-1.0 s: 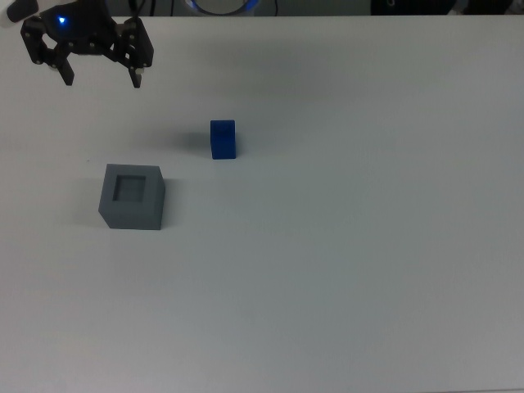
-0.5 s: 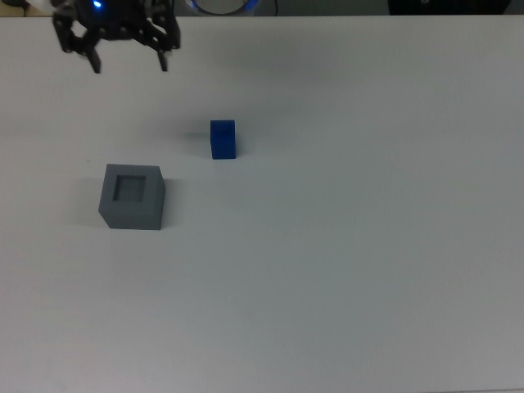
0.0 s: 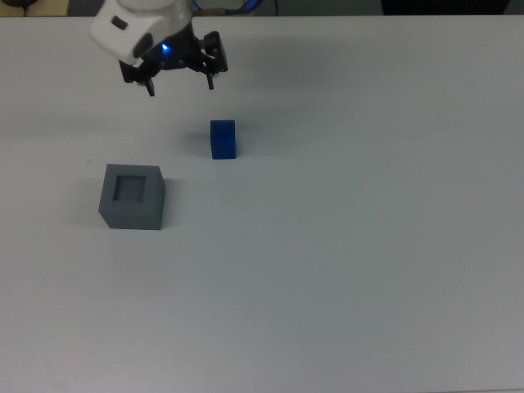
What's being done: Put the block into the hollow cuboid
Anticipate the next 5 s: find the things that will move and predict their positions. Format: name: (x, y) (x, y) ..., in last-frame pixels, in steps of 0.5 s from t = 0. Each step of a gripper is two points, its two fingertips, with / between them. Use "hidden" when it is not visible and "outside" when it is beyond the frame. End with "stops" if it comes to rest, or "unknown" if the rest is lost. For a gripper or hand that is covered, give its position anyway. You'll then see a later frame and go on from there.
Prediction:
blue block: (223, 139) (223, 139) (223, 139) (223, 139) (215, 148) (163, 156) (131, 161) (119, 178) (120, 179) (120, 178) (124, 176)
gripper: (156, 92)/(210, 86) (179, 107)/(228, 98) (195, 126)/(240, 116) (205, 133)/(242, 123) (202, 139)/(227, 133) (149, 145)/(180, 142) (119, 149)/(149, 148) (107, 165)/(137, 165) stops

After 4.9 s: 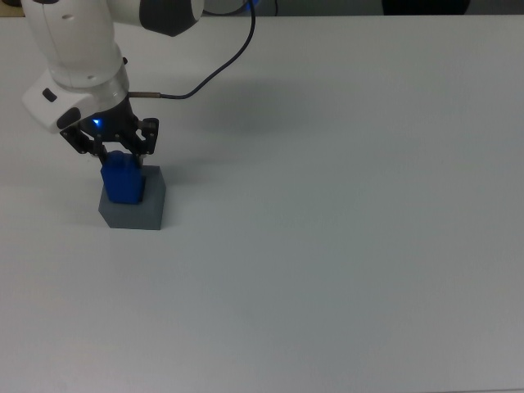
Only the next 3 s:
gripper: (110, 165)/(140, 165) (115, 157)/(144, 156) (112, 154)/(149, 153) (90, 140)/(148, 139) (87, 91)/(149, 90) (94, 94)/(155, 92) (93, 94)/(155, 92)

